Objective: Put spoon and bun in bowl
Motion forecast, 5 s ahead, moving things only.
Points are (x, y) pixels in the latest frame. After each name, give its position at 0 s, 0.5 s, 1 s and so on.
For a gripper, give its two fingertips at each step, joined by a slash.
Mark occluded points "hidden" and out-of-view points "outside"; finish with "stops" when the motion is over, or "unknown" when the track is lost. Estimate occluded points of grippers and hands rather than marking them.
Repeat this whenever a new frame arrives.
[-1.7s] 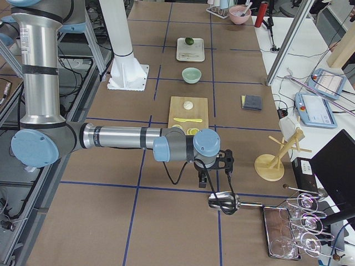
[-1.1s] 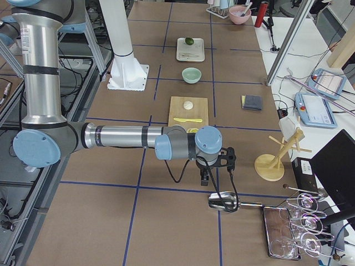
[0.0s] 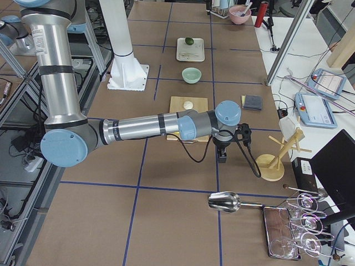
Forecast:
white spoon: (190, 55) (190, 55) (190, 55) (190, 55) (190, 55) (190, 55) (190, 55) hidden hidden (202, 53) (203, 56)
right gripper: (222, 163)/(221, 159) (220, 145)/(220, 142) (219, 127)/(218, 124) (217, 110)/(217, 107) (213, 102)/(213, 100) (211, 99)/(211, 97) (210, 97)/(210, 95) (203, 99)/(203, 97) (193, 103)/(193, 100) (186, 108)/(186, 105) (187, 108)/(187, 105)
left gripper: (209, 14)/(209, 12) (204, 28)/(204, 25) (200, 41)/(200, 38) (196, 54)/(196, 51) (194, 56)/(194, 54) (194, 56)/(194, 54) (193, 55)/(193, 53) (195, 51)/(195, 49) (198, 50)/(198, 48) (202, 54)/(202, 52) (203, 57)/(203, 55)

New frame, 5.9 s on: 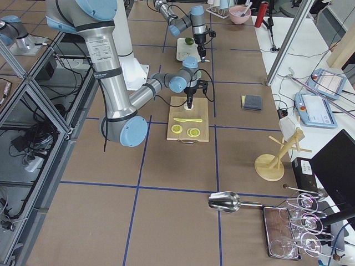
white round bun: (189, 106) (190, 103) (192, 101) (193, 96) (192, 88) (191, 83) (189, 78) (189, 77) (189, 77) hidden hidden
white spoon: (203, 61) (201, 65) hidden hidden hidden hidden (199, 74) (199, 74) (199, 74) hidden hidden
right gripper: (189, 108)/(189, 105) (191, 104)/(191, 101) (193, 102)/(193, 99) (194, 96)/(194, 93) (194, 88)/(194, 85) (192, 80)/(192, 77) (191, 72)/(191, 70) (191, 71)/(191, 68) (194, 74)/(194, 71) (201, 92)/(203, 89) (209, 110)/(213, 108)
left gripper: (203, 62)/(203, 60) (202, 65)/(202, 64) (203, 67)/(203, 65) (205, 65)/(205, 62) (206, 55)/(206, 53) (211, 40)/(211, 38) (216, 25)/(216, 23) outside outside outside outside

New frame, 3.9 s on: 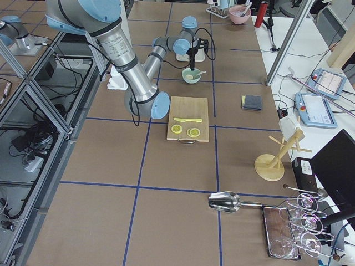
right gripper: (192, 71)/(192, 69) (200, 89)/(202, 87) (208, 108)/(212, 105) (211, 137)/(216, 135) (207, 168)/(213, 167) (206, 179)/(209, 176) (204, 189)/(206, 185) (202, 197)/(203, 192) stops

